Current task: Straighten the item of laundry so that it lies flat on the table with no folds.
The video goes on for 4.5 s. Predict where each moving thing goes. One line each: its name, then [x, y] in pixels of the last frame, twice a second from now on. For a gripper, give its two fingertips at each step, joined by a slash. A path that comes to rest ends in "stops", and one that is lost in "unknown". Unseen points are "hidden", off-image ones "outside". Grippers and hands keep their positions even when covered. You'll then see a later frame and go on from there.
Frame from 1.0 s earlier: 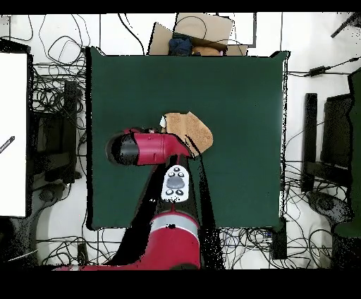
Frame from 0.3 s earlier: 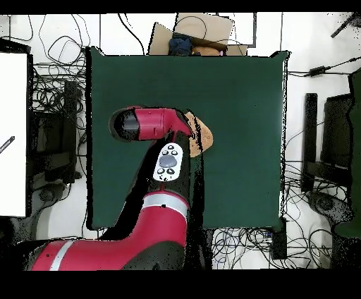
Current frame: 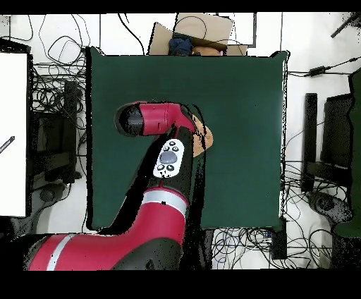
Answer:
gripper: [160, 107]/[170, 105] [168, 109]/[178, 106] [170, 112]/[179, 110] [172, 110]/[181, 108] [171, 104]/[181, 101] [170, 113]/[181, 111] [171, 124]/[181, 122] [171, 133]/[181, 131] [168, 141]/[178, 139] [160, 150]/[170, 147]

